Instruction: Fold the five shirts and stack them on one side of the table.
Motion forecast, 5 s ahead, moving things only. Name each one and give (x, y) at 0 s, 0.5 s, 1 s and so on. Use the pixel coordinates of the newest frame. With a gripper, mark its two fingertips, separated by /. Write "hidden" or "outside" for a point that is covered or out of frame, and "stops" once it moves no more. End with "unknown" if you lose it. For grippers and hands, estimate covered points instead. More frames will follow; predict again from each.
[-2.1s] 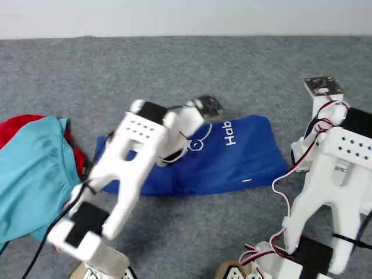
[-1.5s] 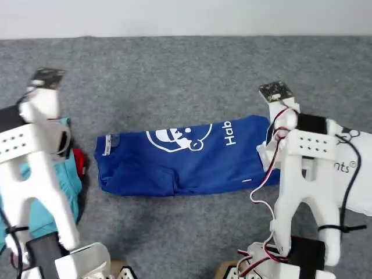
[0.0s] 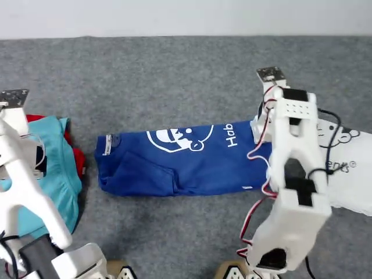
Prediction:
blue shirt with white print: (192, 160) (192, 160) (197, 161) (214, 163) (199, 163) (182, 163) (175, 162) (174, 162) stops
left gripper: (31, 172)/(41, 169) (31, 172)/(41, 169) (31, 172)/(41, 169) (31, 172)/(41, 169) (26, 161)/(35, 157) (24, 158)/(34, 155) stops
right gripper: (256, 129)/(272, 130) (248, 135)/(257, 135) (259, 130)/(266, 130) (274, 132)/(280, 133) (226, 133)/(232, 132) (178, 141)/(184, 139) (166, 143)/(173, 140) (175, 138)/(183, 135) (184, 133)/(193, 131) (184, 132)/(193, 130) (178, 133)/(186, 130)

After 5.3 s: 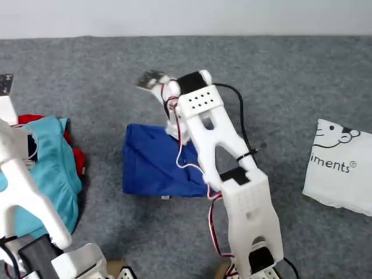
blue shirt with white print: (171, 162) (170, 163) (169, 164) (167, 164) (167, 164) (167, 164) (167, 165) (167, 166) stops
left gripper: (23, 158)/(33, 155) (16, 163)/(24, 159) (8, 168)/(15, 164) (0, 173)/(7, 169) stops
right gripper: (174, 134)/(181, 131) (159, 148)/(166, 145) (143, 163)/(150, 159) (127, 177)/(135, 173) (119, 172)/(129, 167) (117, 187)/(127, 181) (119, 194)/(127, 189) (121, 202)/(128, 198) (149, 176)/(156, 172) (176, 150)/(184, 147) (168, 142)/(175, 139)

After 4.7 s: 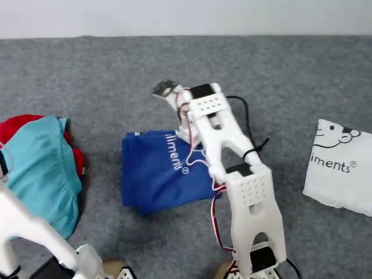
left gripper: (0, 175)/(6, 171) (0, 175)/(6, 171) (1, 174)/(7, 170) (2, 172)/(10, 168) (3, 169)/(12, 165) (3, 169)/(12, 165) (3, 169)/(12, 165) (6, 169)/(14, 165) (11, 168)/(19, 164) (11, 166)/(20, 162) (11, 165)/(20, 161)
right gripper: (187, 140)/(195, 137) (154, 144)/(162, 140) (137, 143)/(144, 140) (143, 136)/(151, 133) (149, 129)/(157, 126) (174, 154)/(184, 152) (188, 175)/(199, 176) (186, 183)/(197, 183) (187, 177)/(197, 176) (185, 176)/(193, 174) (189, 176)/(196, 174)

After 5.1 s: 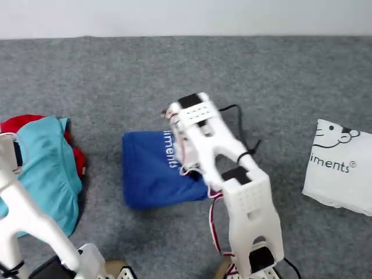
blue shirt with white print: (169, 168) (199, 150) (190, 145) (188, 142) (188, 142) (187, 142) (186, 140) (210, 138) (258, 140) (300, 138) (324, 147)
right gripper: (191, 176)/(198, 174) (231, 134)/(238, 131) (216, 120)/(224, 117) (202, 114)/(214, 113) (185, 122)/(201, 122) (186, 127)/(201, 129) (186, 132)/(196, 133) (217, 130)/(224, 130) (257, 124)/(264, 125) (299, 125)/(306, 126) (329, 135)/(336, 136)

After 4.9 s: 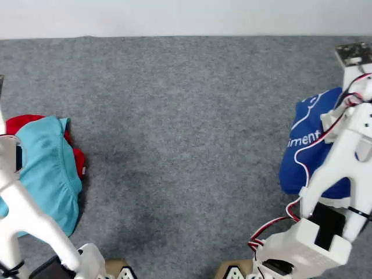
blue shirt with white print: (322, 145) (331, 156) (332, 156) (335, 162) stops
left gripper: (12, 167)/(20, 163) (12, 167)/(20, 163) (15, 169)/(23, 165) (16, 170)/(25, 166) (19, 172)/(28, 168) (29, 180)/(39, 176) (39, 187)/(49, 183) (45, 192)/(57, 189) (38, 189)/(51, 187) (36, 215)/(60, 219) (57, 222)/(64, 221)
right gripper: (325, 133)/(332, 135) (341, 141)/(348, 143) (345, 143)/(353, 145) (360, 146)/(370, 151) (354, 159)/(365, 165) (339, 171)/(349, 177) (324, 183)/(333, 188) (310, 195)/(319, 199) (305, 203)/(313, 208) stops

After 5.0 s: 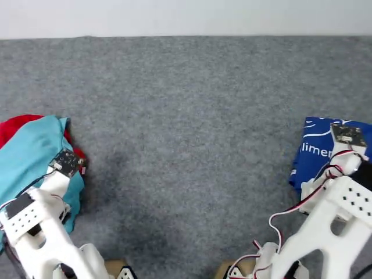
turquoise shirt: (38, 183) (42, 177) (45, 172) (83, 174) (120, 175) (151, 176) stops
left gripper: (57, 222)/(64, 221) (65, 163)/(72, 162) (72, 103)/(80, 103) (89, 113)/(101, 110) (106, 122)/(122, 117) (111, 140)/(131, 135) (68, 196)/(91, 197) (40, 229)/(63, 232) (37, 226)/(54, 226) (40, 225)/(53, 224) (46, 224)/(55, 223)
right gripper: (305, 203)/(313, 208) (303, 206)/(312, 210) (301, 208)/(310, 213) (301, 208)/(310, 213) (301, 208)/(310, 213) (301, 208)/(309, 212) (298, 207)/(306, 211) (294, 206)/(303, 210) (290, 204)/(298, 208) stops

